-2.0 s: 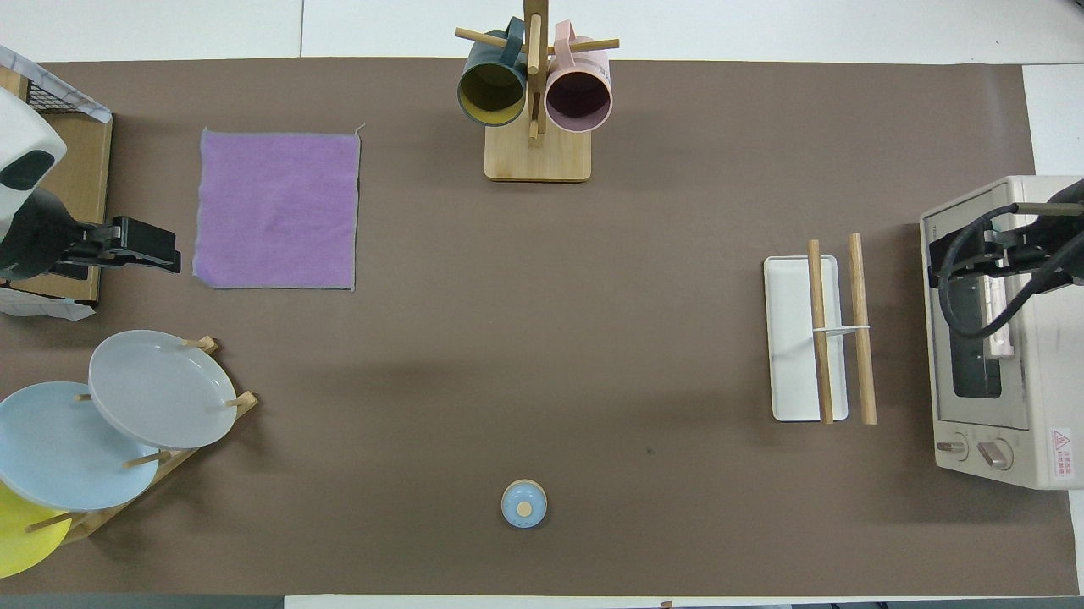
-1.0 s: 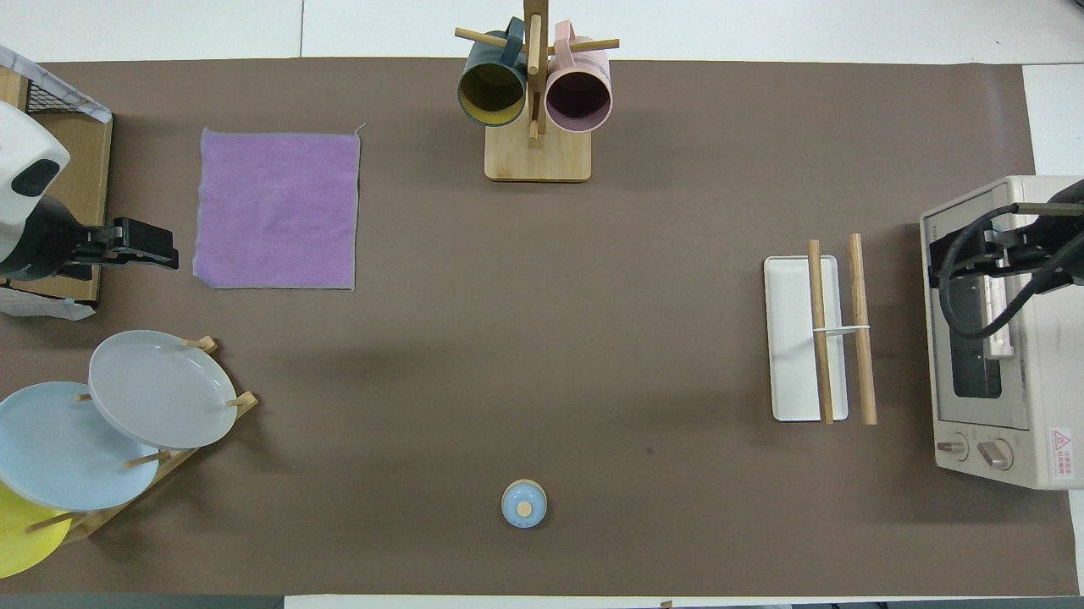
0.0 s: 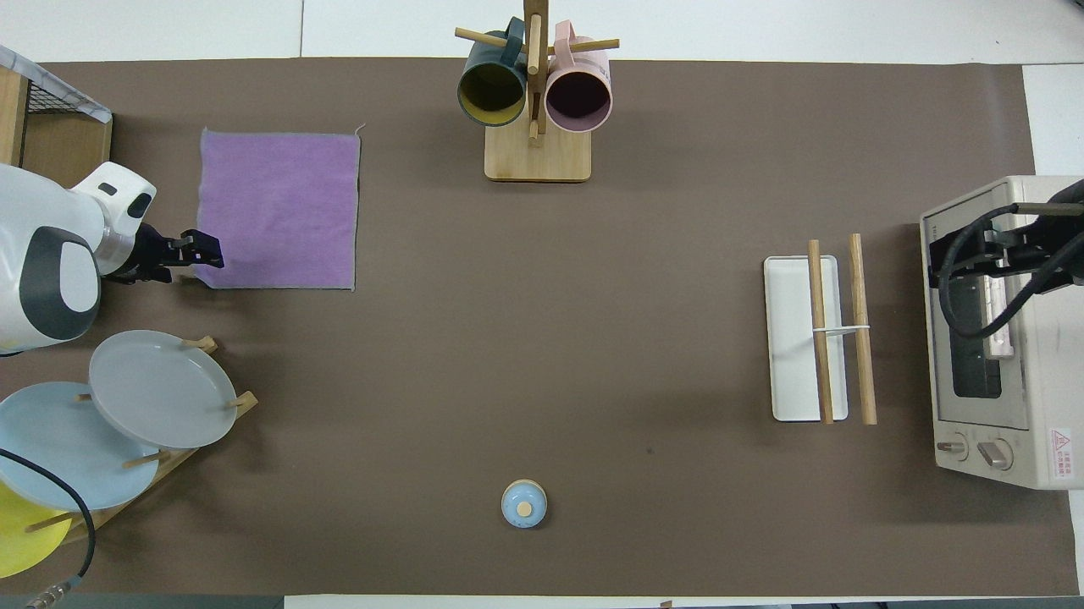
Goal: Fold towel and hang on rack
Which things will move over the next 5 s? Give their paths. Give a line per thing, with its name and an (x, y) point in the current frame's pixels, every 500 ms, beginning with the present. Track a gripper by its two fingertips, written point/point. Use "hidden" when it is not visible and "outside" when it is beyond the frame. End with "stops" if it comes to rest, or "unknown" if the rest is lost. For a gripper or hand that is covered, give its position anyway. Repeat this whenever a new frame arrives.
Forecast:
purple and gray towel: (278, 210) (278, 210) (278, 210) (278, 210) (278, 210) (280, 210) (299, 214) (345, 227) stops
robot's left gripper: (216, 259)/(167, 274) (211, 262)/(178, 273) (208, 263)/(185, 272) (202, 266)/(191, 270) (201, 268)/(200, 268) (200, 260)/(199, 260) (265, 244)/(264, 244) (360, 291)/(359, 290) (350, 278)/(321, 274) (312, 247)/(255, 250) (328, 251)/(282, 259)

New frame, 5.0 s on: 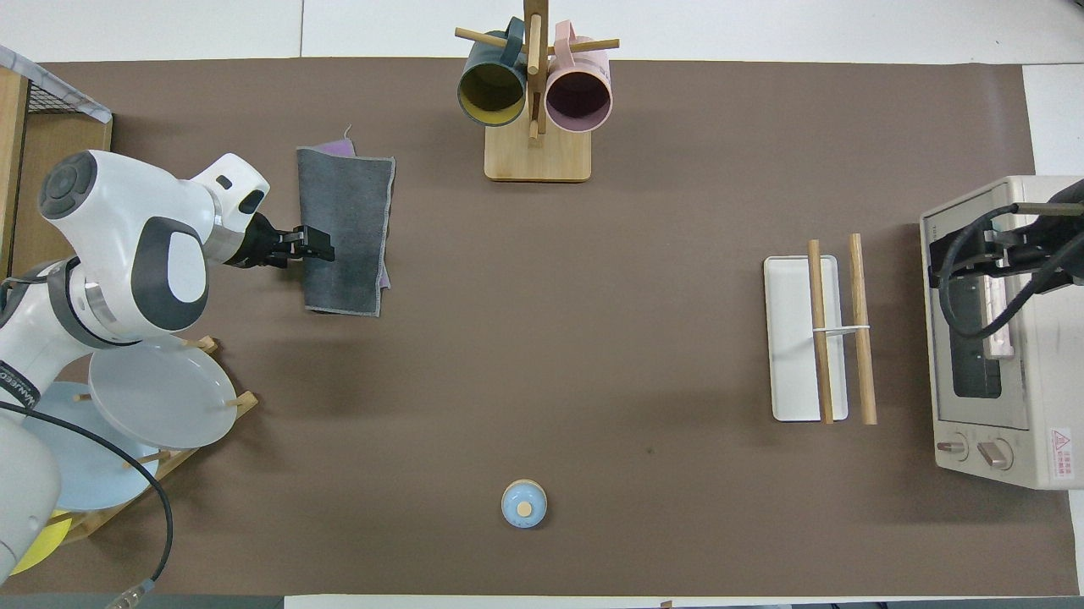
purple and gray towel: (345, 228) (345, 228) (345, 228) (343, 227) (338, 229) (368, 257) (430, 263) (504, 258) (560, 279) (570, 276) (567, 271)
robot's left gripper: (328, 252)/(284, 259) (329, 254)/(297, 259) (323, 260)/(311, 262) (316, 256)/(314, 256) (312, 228)/(311, 229) (360, 216)/(360, 217) (414, 222)/(414, 224) (479, 218)/(480, 220) (540, 239)/(541, 241) (548, 243)/(550, 244) (553, 241)/(554, 243)
robot's right gripper: (1036, 282)/(938, 276) (1036, 282)/(938, 276) (1036, 282)/(938, 276) (1036, 282)/(938, 277) (1024, 279)/(928, 279) (964, 299)/(883, 277) (834, 288)/(794, 212) (687, 286)/(679, 189) (628, 303)/(621, 214) (600, 289)/(598, 201) (584, 270)/(585, 191)

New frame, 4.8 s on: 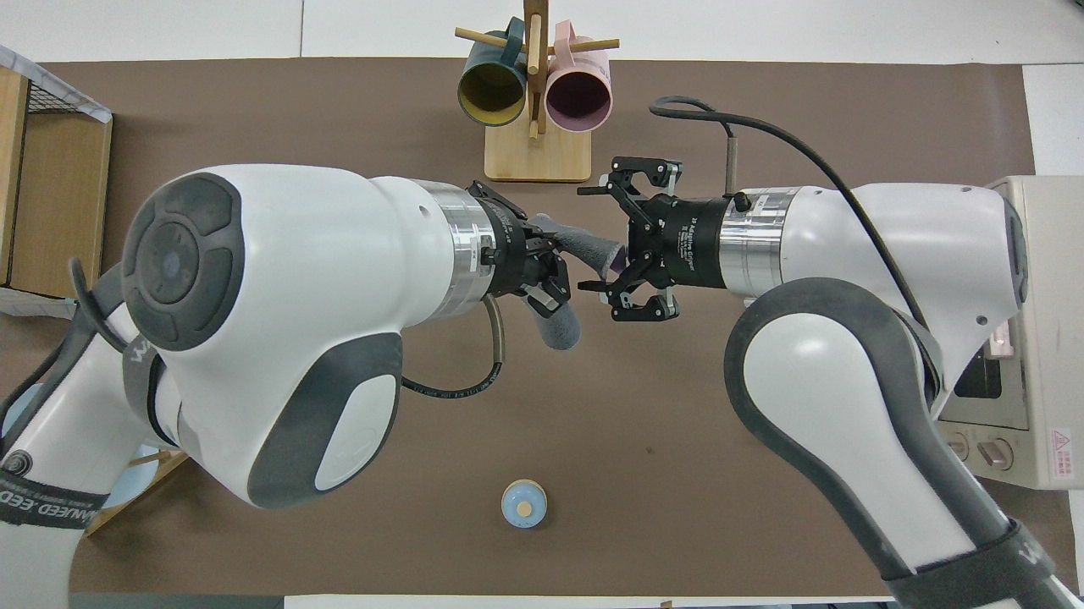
purple and gray towel: (567, 272) (566, 267) (577, 265) (686, 252) (741, 286) (802, 300) (826, 303) (849, 306) (853, 312) (843, 316) (830, 316)
robot's left gripper: (553, 242)/(555, 243) (552, 242)/(553, 244) (550, 242)/(551, 244) (513, 210)/(550, 267) (356, 151)/(366, 235) (252, 172)/(219, 242) (210, 213)/(141, 250) (169, 259)/(82, 270) (162, 289)/(71, 295) (157, 283)/(67, 282) (154, 282)/(64, 281)
robot's right gripper: (584, 282)/(583, 197) (579, 235)/(580, 204) (587, 220)/(587, 218) (700, 236)/(699, 234) (763, 267)/(761, 266) (839, 282)/(837, 281) (894, 291)/(892, 291) (926, 297)/(925, 297) (926, 313)/(924, 313) (943, 318)/(916, 315) (1006, 307)/(936, 306)

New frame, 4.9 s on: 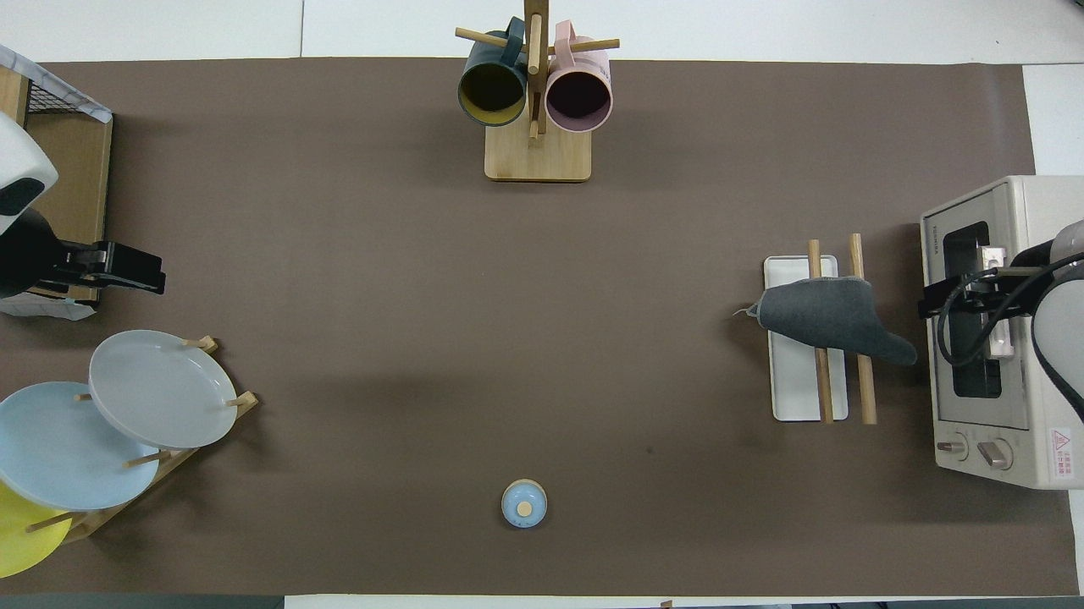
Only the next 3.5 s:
robot's right gripper: (989, 311)/(924, 309) (1032, 279)/(949, 284) (1049, 265)/(957, 274) (1060, 253)/(966, 260) (1053, 256)/(957, 258) (1047, 251)/(950, 255) (1053, 248)/(955, 252) (1058, 249)/(959, 252)

